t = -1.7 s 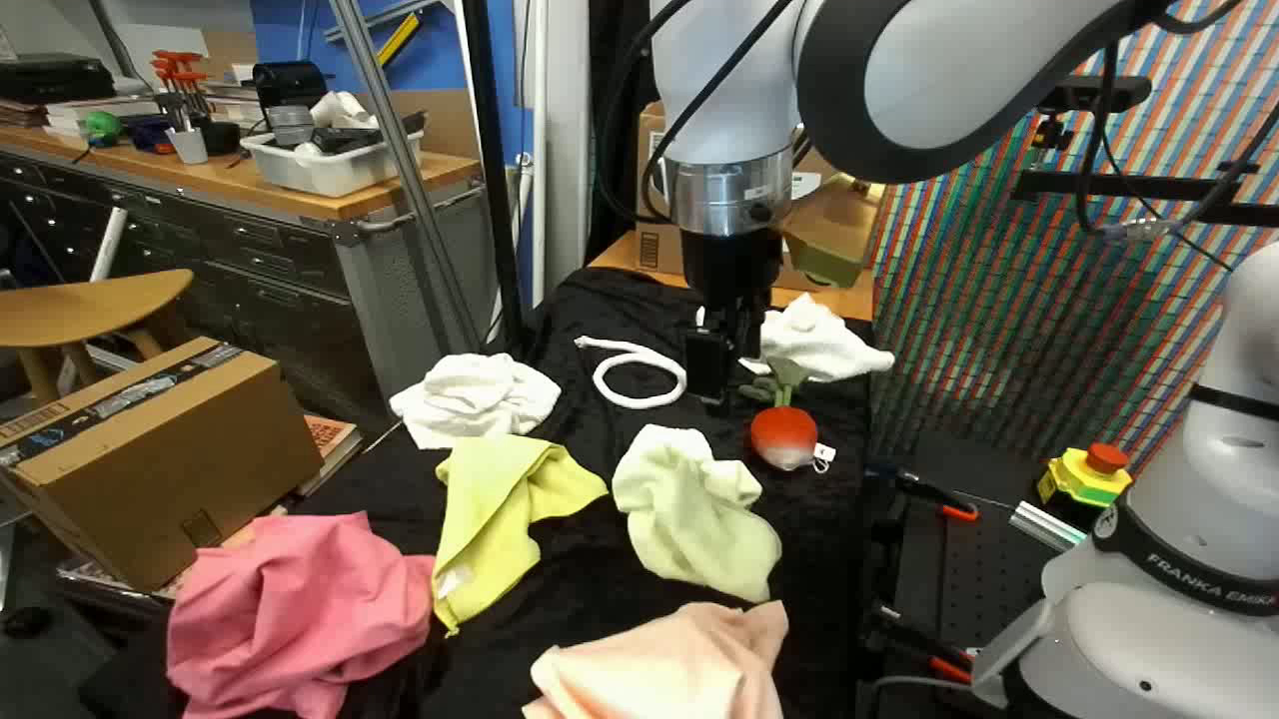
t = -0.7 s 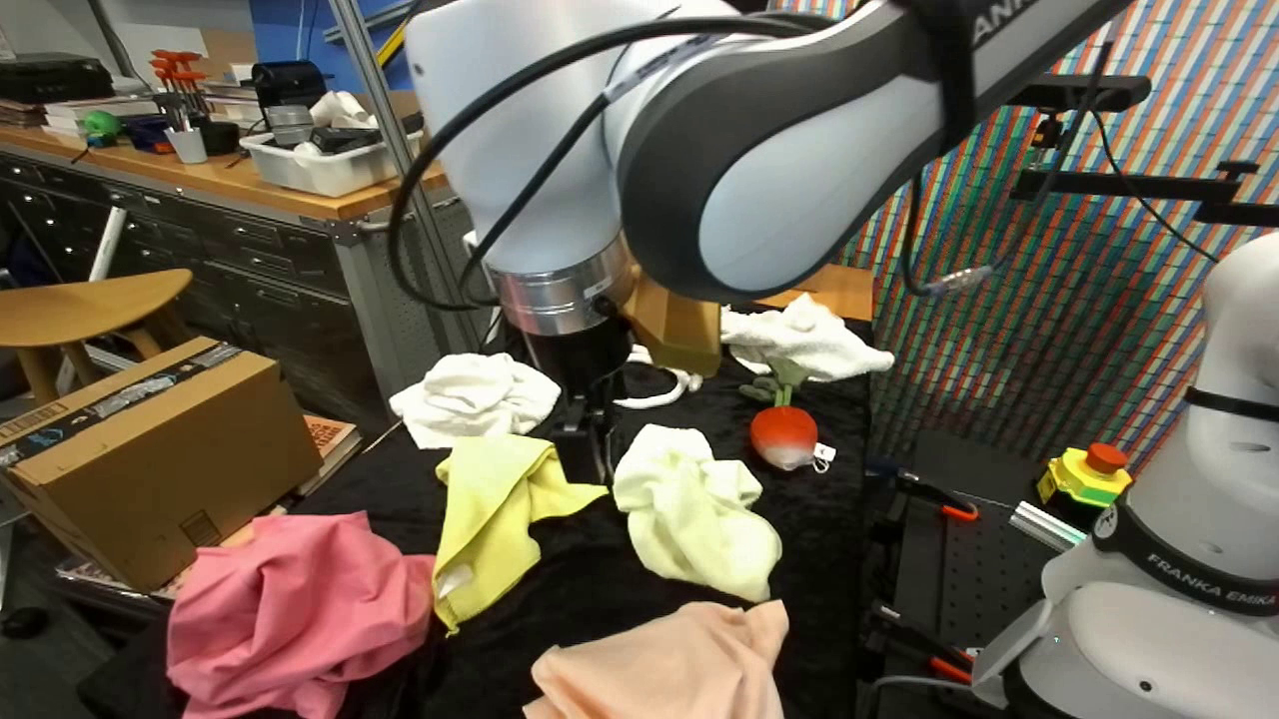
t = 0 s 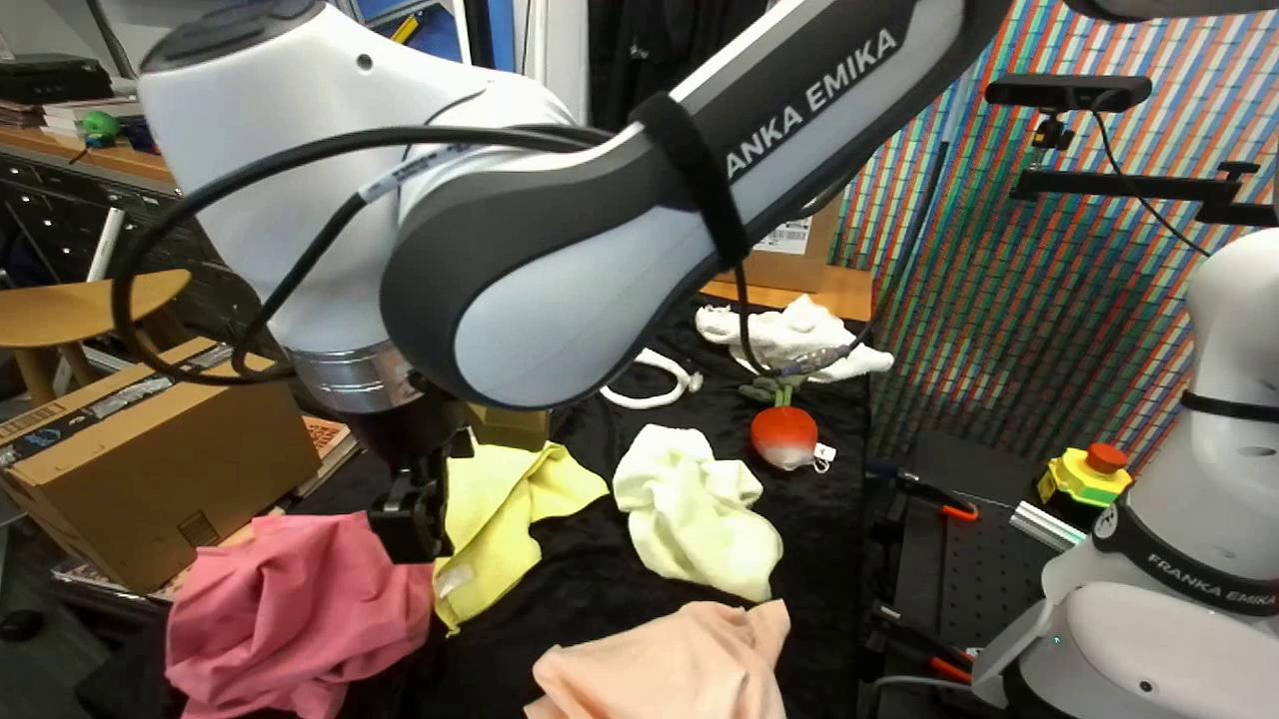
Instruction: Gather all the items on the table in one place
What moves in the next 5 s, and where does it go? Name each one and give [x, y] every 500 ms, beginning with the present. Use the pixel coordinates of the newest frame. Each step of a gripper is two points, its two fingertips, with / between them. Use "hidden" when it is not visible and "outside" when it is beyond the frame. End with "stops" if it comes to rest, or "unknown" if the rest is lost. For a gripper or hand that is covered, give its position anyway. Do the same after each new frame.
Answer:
pink cloth: [296, 613] [296, 613] [296, 611] [297, 609] [298, 608] [301, 611] [306, 611] [312, 608] [332, 555] [394, 418] [488, 267]
gripper: [461, 454]/[443, 544] [408, 484]/[382, 576] [370, 520]/[338, 611] [374, 491]/[340, 572] [374, 479]/[341, 564] [372, 521]/[344, 612] [369, 535]/[351, 601] [365, 570]/[362, 584] [361, 514]/[359, 522] [416, 347]/[413, 352] [508, 197]/[503, 200]

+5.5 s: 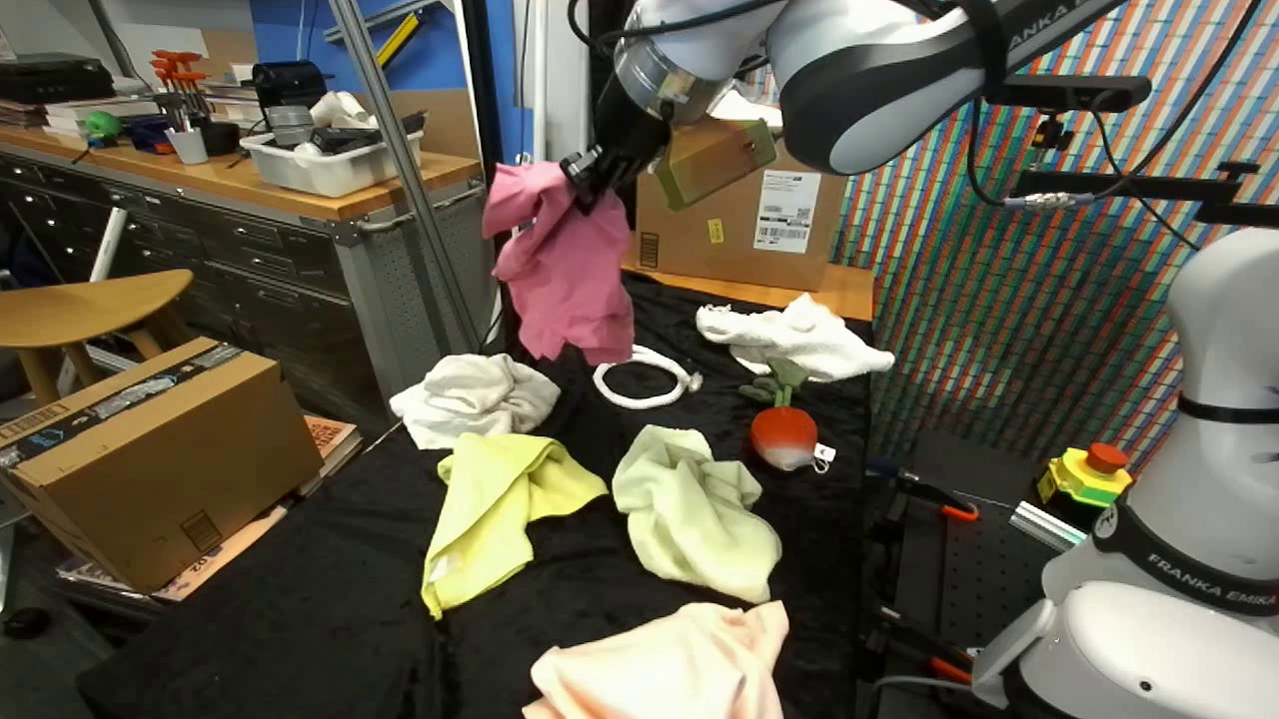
pink cloth: [564, 260] [615, 315] [646, 350] stops
gripper: [586, 204]/[581, 206] [650, 271]/[647, 273] [673, 299]/[655, 308] [694, 278]/[648, 299] [728, 246]/[672, 261] [778, 271]/[723, 284] [798, 322]/[746, 337] [812, 336]/[762, 352] [811, 324]/[763, 341] [802, 317]/[757, 335] [785, 334]/[767, 342]

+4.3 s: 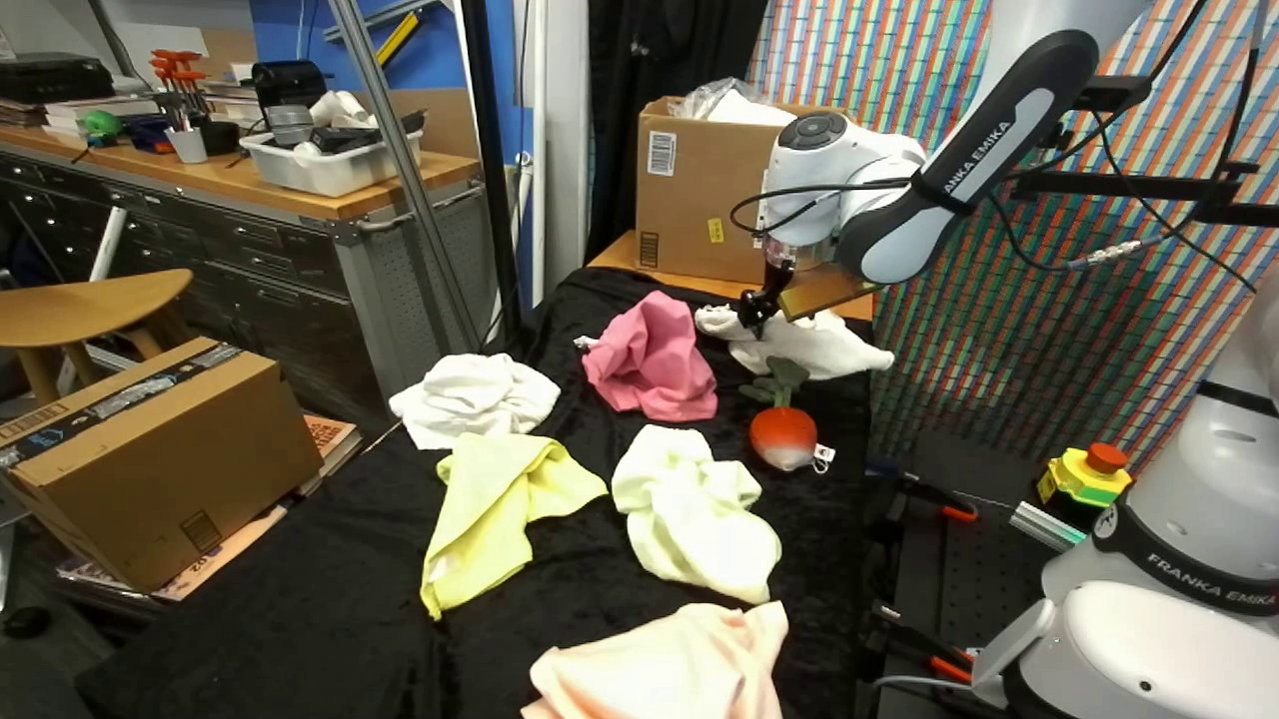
pink cloth: [649, 359] [649, 359] [649, 359] [649, 359] [642, 364] [627, 372] [619, 379] [616, 385] stops
white cloth: [795, 342] [793, 342] [790, 342] [774, 338] [724, 321] [679, 318] [663, 329] [660, 342] [656, 356] stops
gripper: [805, 316]/[758, 334] [792, 329]/[764, 341] [772, 337]/[766, 340] [752, 322]/[746, 325] [711, 291]/[705, 294] [657, 282]/[650, 286] [638, 313]/[631, 317] [646, 353]/[640, 356] [645, 353]/[618, 371] [642, 310]/[595, 352] [599, 311]/[553, 364]

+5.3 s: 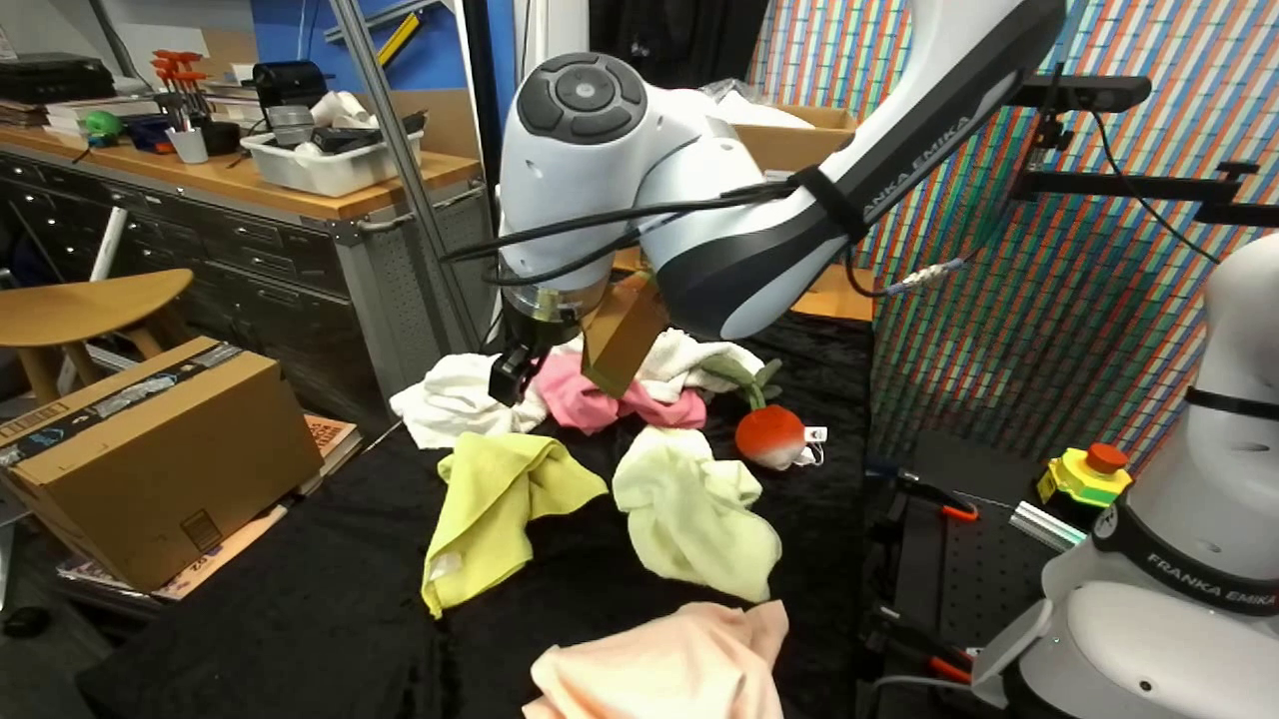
white cloth: [470, 401] [470, 401] [470, 401] [470, 401] [470, 401] [469, 402] [467, 403] [466, 403] [472, 378] [480, 346] [534, 308]
gripper: [556, 336]/[516, 393] [503, 345]/[477, 402] [468, 328]/[447, 380] [467, 337]/[445, 382] [480, 343]/[457, 384] [488, 360]/[463, 398] [477, 377]/[464, 398] [466, 384]/[463, 390] [458, 351]/[453, 356] [476, 278]/[470, 283] [550, 234]/[542, 237]

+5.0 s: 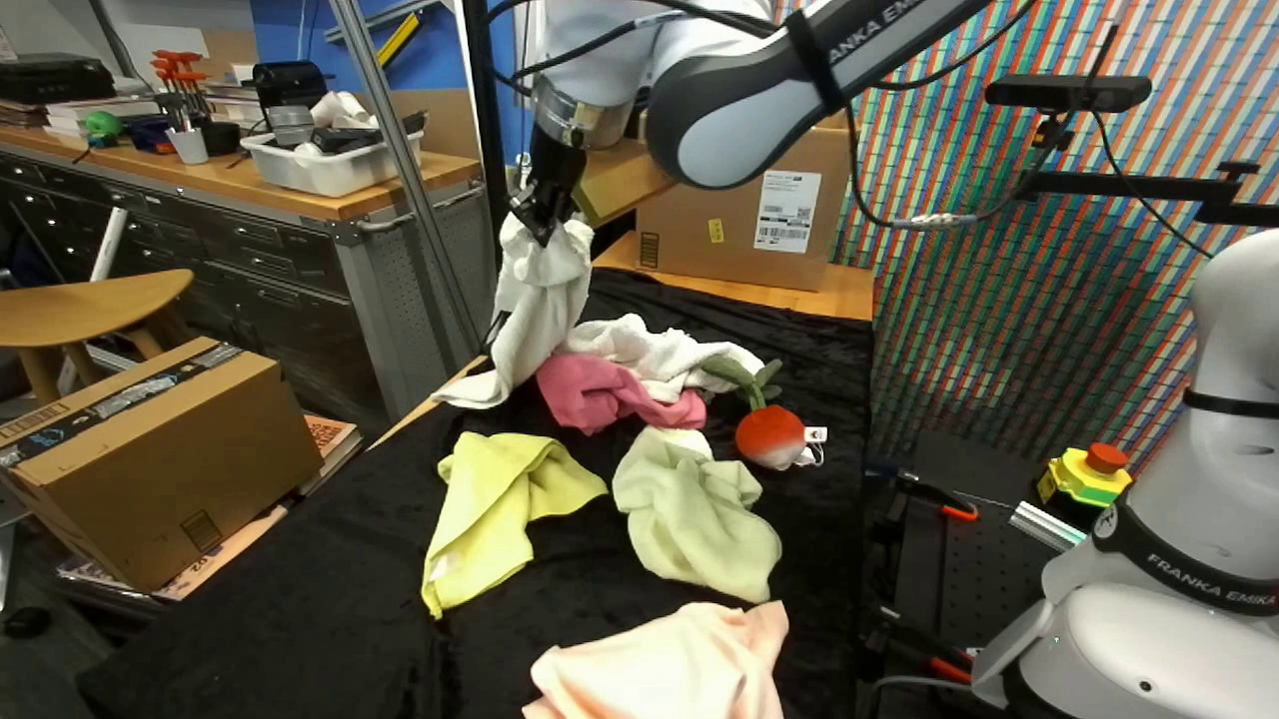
white cloth: [534, 308] [605, 272] [632, 310] [623, 334] [615, 359] [608, 381] stops
gripper: [550, 234]/[542, 237] [632, 191]/[624, 193] [664, 235]/[656, 238] [651, 342]/[644, 346] [635, 353]/[628, 356] [638, 339]/[610, 359] [634, 282]/[586, 320] [599, 342]/[562, 396] [566, 427]/[545, 493] [524, 437]/[513, 505] [510, 429]/[504, 494]

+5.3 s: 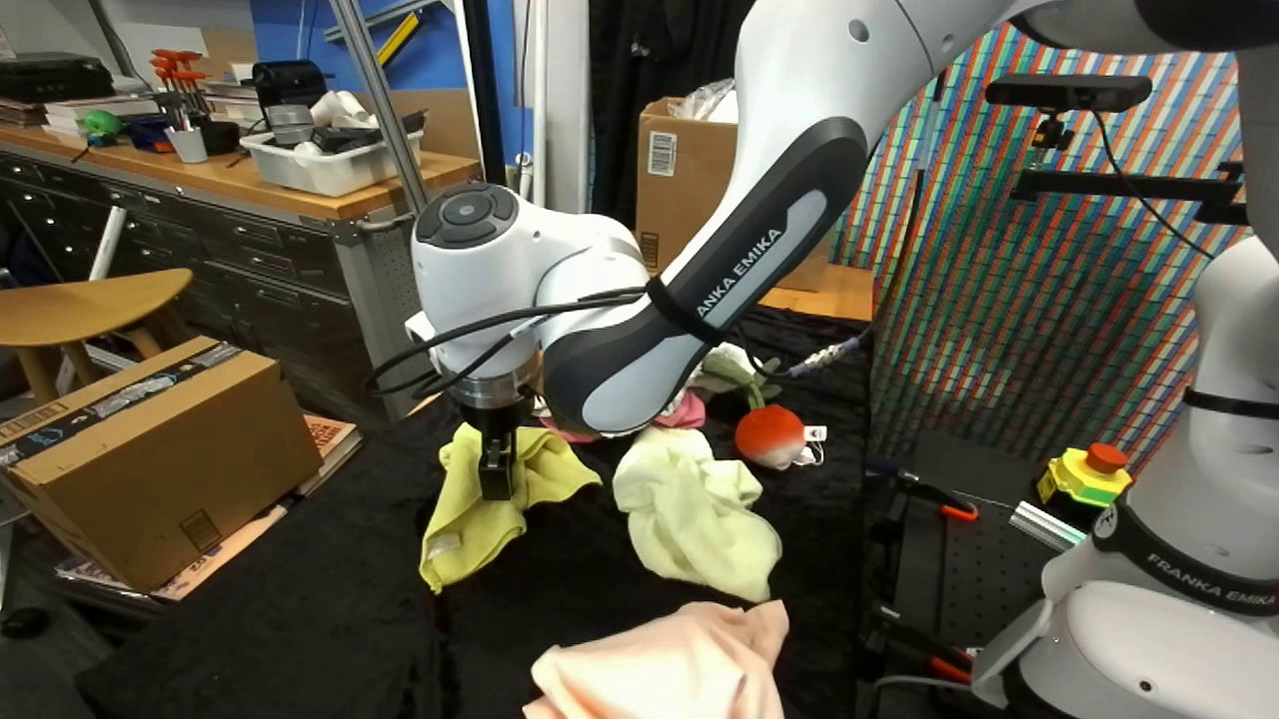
yellow cloth: [496, 497] [499, 493] [502, 489] [503, 450] [541, 393] [599, 376] [662, 374] [713, 382] stops
gripper: [508, 426]/[503, 490] [501, 446]/[499, 479] [501, 460]/[500, 468] [504, 425]/[502, 432] [553, 357]/[550, 364] [626, 331]/[622, 337] [684, 332]/[680, 337] [724, 355]/[719, 361] [737, 377]/[732, 382] [730, 368]/[710, 389] [711, 335]/[671, 379]

